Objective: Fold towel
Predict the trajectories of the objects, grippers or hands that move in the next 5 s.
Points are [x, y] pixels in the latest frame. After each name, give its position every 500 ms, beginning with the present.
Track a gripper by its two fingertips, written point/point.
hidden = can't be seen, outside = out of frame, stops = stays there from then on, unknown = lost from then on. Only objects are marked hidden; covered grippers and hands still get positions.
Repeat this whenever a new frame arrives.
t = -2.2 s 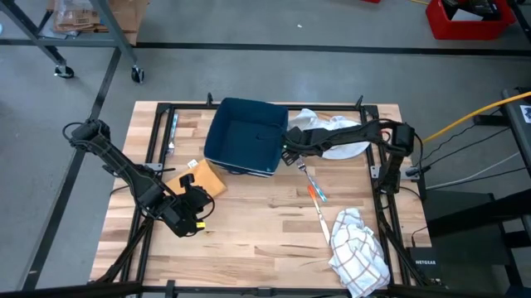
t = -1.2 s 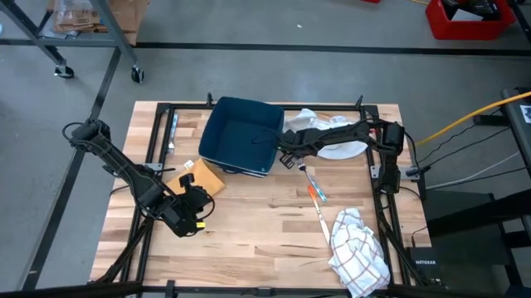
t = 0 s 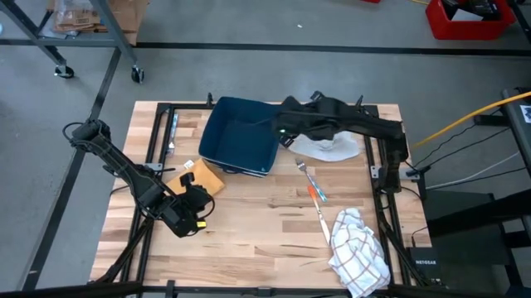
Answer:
white towel with faint checks: [322, 138] [314, 141] [312, 142] [310, 140] [307, 141] [305, 142] [303, 142] [301, 142] stops
robot's left gripper: [213, 199]/[213, 199] [228, 181]/[228, 181] [253, 159]/[253, 159] [266, 143]/[267, 145] [268, 118]/[273, 128] [272, 113]/[274, 122] [285, 120]/[287, 129] [284, 142]/[284, 151] [279, 162]/[277, 170] [278, 180]/[276, 188] [277, 182]/[277, 186]
robot's right gripper: [293, 114]/[293, 114] [305, 97]/[305, 97] [305, 94]/[305, 94] [298, 91]/[298, 91] [290, 92]/[290, 92] [284, 93]/[284, 93] [282, 91]/[282, 91] [282, 92]/[282, 92] [285, 88]/[285, 88] [288, 85]/[288, 85] [289, 85]/[289, 85]

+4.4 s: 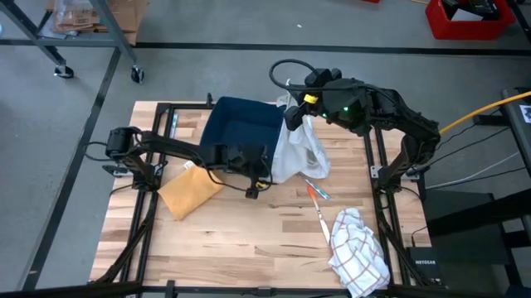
white towel with faint checks: [299, 145] [299, 144] [295, 140] [278, 117] [261, 102] [244, 112] [227, 123] [219, 144] [226, 157] [217, 162] [209, 166]
robot's left gripper: [278, 176]/[276, 184] [278, 182]/[276, 188] [277, 185]/[277, 186] [260, 162]/[260, 162] [212, 93]/[212, 93] [160, 71]/[160, 71] [100, 97]/[100, 97] [99, 102]/[99, 102] [127, 126]/[127, 126] [109, 96]/[109, 96] [107, 118]/[107, 118]
robot's right gripper: [288, 86]/[288, 86] [289, 85]/[289, 85] [290, 85]/[290, 85] [310, 61]/[310, 61] [324, 20]/[324, 20] [341, 16]/[341, 16] [346, 64]/[346, 64] [351, 65]/[351, 65] [331, 88]/[331, 88] [326, 72]/[326, 72] [326, 109]/[326, 109]

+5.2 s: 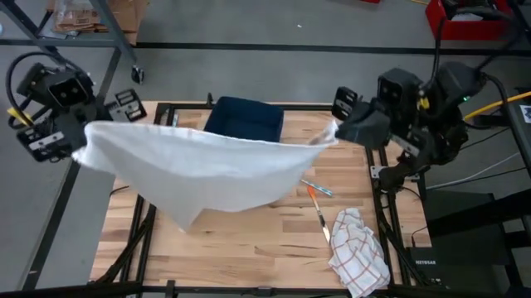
white towel with faint checks: [206, 168] [223, 211] [239, 239] [251, 245] [262, 252] [261, 247] [253, 234] [251, 222] [249, 224] stops
robot's left gripper: [105, 139]/[105, 139] [120, 214]/[120, 214] [146, 256]/[146, 256] outside outside [198, 269]/[198, 269] [199, 243]/[199, 243] [191, 205]/[191, 205] [188, 224]/[188, 224] [183, 219]/[183, 219] [169, 209]/[169, 209]
robot's right gripper: [331, 131]/[331, 131] [329, 180]/[329, 180] [325, 255]/[325, 255] [337, 296]/[337, 296] [350, 296]/[350, 296] [316, 222]/[316, 221] [288, 162]/[288, 162] [283, 134]/[283, 134] [277, 152]/[277, 152] [281, 156]/[281, 156] [285, 155]/[285, 155]

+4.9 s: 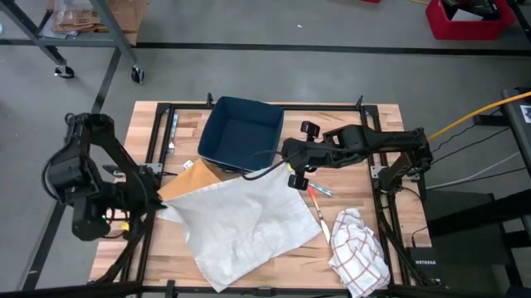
white towel with faint checks: [245, 223] [249, 232] [249, 238] [250, 241] stops
robot's left gripper: [169, 208]/[169, 208] [176, 233]/[176, 233] [193, 279]/[193, 279] outside outside outside [219, 296]/[219, 296] [209, 276]/[209, 276] [205, 264]/[205, 264] [199, 248]/[199, 248] [198, 244]/[200, 249]
robot's right gripper: [285, 155]/[285, 155] [288, 171]/[288, 171] [300, 203]/[300, 203] [317, 235]/[317, 235] [320, 241]/[320, 241] [320, 241]/[320, 241] [318, 229]/[318, 229] [303, 213]/[303, 212] [298, 201]/[298, 201] [298, 204]/[300, 197] [292, 210]/[295, 202]

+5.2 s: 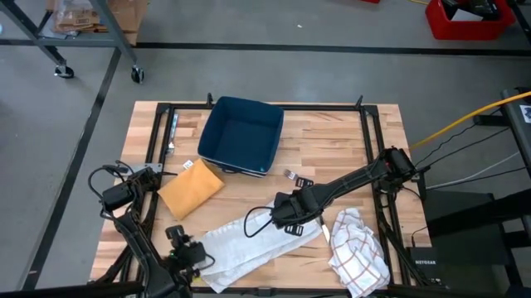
white towel with faint checks: [252, 242] [252, 242] [252, 242] [252, 242] [252, 241] [252, 239] [252, 231] [261, 226] stops
robot's left gripper: [192, 237]/[195, 245] [172, 245]/[175, 250] [184, 291]/[185, 294] [212, 285]/[212, 288] [219, 266]/[219, 268] [213, 269]/[213, 271] [223, 271]/[223, 273] [241, 269]/[241, 271] [243, 265]/[243, 267] [239, 260]/[238, 262] [220, 243]/[214, 251]
robot's right gripper: [292, 210]/[295, 202] [282, 217]/[285, 208] [279, 218]/[281, 209] [279, 217]/[283, 210] [283, 227]/[288, 221] [280, 221]/[285, 214] [272, 200]/[276, 194] [272, 190]/[275, 184] [284, 186]/[288, 179] [276, 220]/[281, 212] [268, 266]/[270, 256]

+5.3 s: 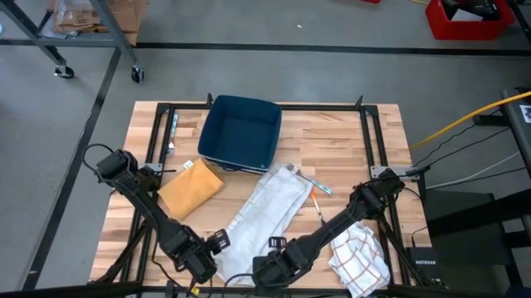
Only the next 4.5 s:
white towel with faint checks: [262, 225] [262, 225] [262, 225] [262, 225] [262, 226] [260, 230] [258, 234] [257, 237] [255, 240] [254, 243]
robot's left gripper: [218, 249]/[208, 255] [218, 250]/[209, 254] [217, 249]/[208, 252] [221, 254]/[212, 257] [224, 255]/[215, 258] [221, 256]/[217, 258] [214, 266]/[214, 267] [212, 273]/[211, 274] [213, 270]/[209, 273] [207, 284]/[197, 291]
robot's right gripper: [272, 278]/[271, 268] [263, 282]/[263, 272] [259, 277]/[255, 268] [261, 277]/[257, 268] [262, 278]/[258, 269] [257, 277]/[256, 276] [250, 283]/[250, 283] [250, 293]/[250, 293] stops

